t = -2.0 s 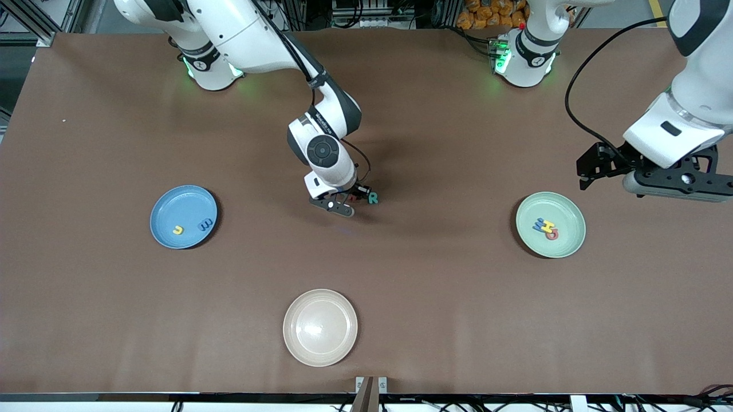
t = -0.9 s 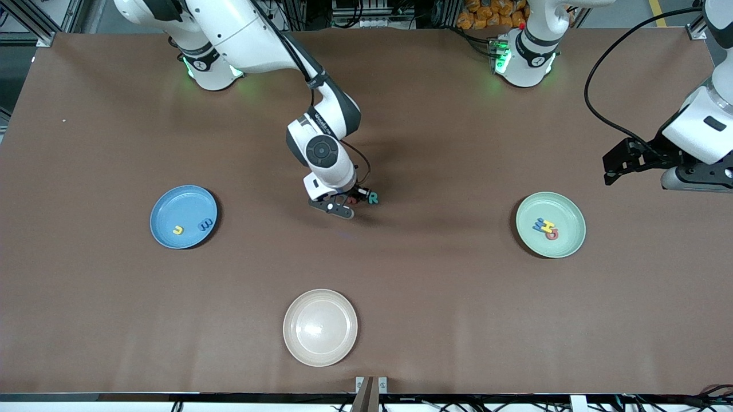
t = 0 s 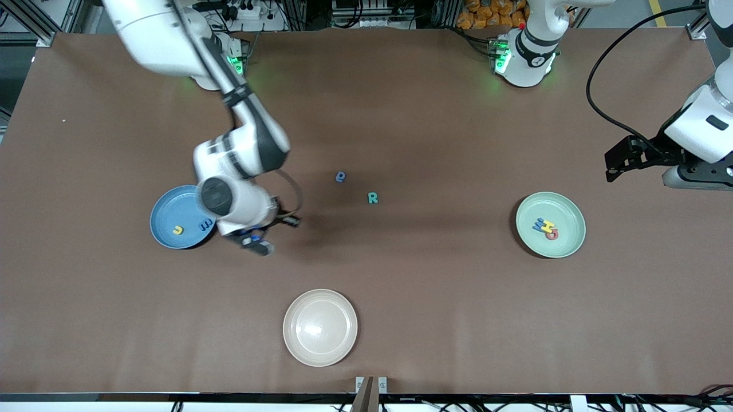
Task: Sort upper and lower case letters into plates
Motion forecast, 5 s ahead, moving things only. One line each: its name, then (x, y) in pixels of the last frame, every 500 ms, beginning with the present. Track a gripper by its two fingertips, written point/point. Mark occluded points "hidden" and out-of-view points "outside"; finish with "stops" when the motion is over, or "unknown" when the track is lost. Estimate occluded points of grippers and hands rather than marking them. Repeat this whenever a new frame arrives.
robot's left gripper: (610, 178)/(662, 181) (612, 176)/(664, 179) (556, 172)/(605, 180) (462, 169)/(502, 185) (393, 173)/(428, 182) (363, 178)/(394, 176) (361, 189)/(390, 186) (361, 190)/(389, 187) (364, 192)/(386, 190) (367, 193)/(384, 192) (366, 196)/(381, 195)
robot's right gripper: (281, 214)/(293, 219) (199, 220)/(210, 224) (173, 217)/(184, 221) (176, 215)/(187, 218) (165, 213)/(191, 222) (161, 215)/(188, 224) (187, 212)/(214, 223) (226, 203)/(253, 216) (238, 200)/(265, 214) (251, 198)/(278, 212) (260, 197)/(287, 210)

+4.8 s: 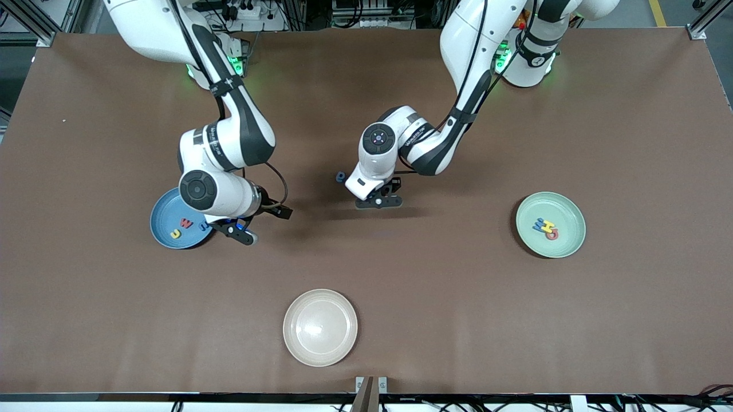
robot's left gripper: (366, 194)/(382, 193) (369, 197)/(382, 197) (370, 199)/(379, 199) (403, 213)/(414, 214) (506, 220)/(517, 221) (562, 224)/(573, 225) (558, 235)/(588, 237) (593, 207)/(638, 213) (617, 176)/(669, 182) (624, 165)/(677, 170) (615, 161)/(668, 168)
robot's right gripper: (258, 197)/(285, 210) (260, 196)/(287, 210) (261, 196)/(287, 210) (288, 188)/(315, 199) (325, 165)/(352, 172) (322, 167)/(350, 172) (322, 173)/(349, 178) (326, 172)/(352, 177) (328, 173)/(352, 178) (333, 174)/(349, 178) (339, 176)/(347, 178)

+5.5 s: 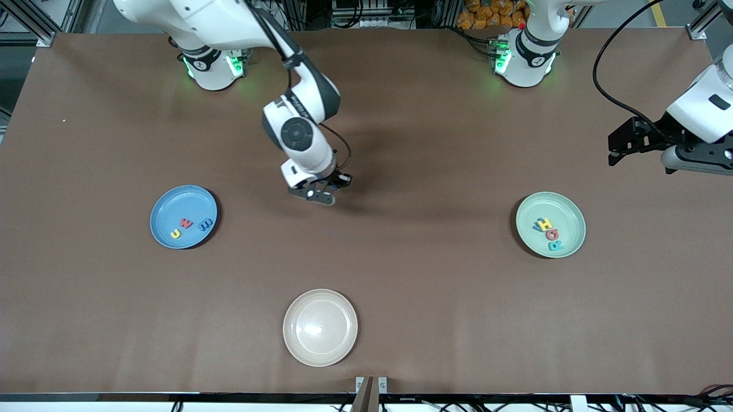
robot's right gripper: (331, 183)/(339, 185) (271, 202)/(279, 205) (185, 211)/(193, 214) (168, 220)/(176, 223) (162, 219)/(183, 227) (114, 210)/(148, 219) (66, 174)/(108, 181) (58, 141)/(105, 144) (58, 142)/(105, 143) (64, 137)/(111, 139) (65, 132)/(112, 134)

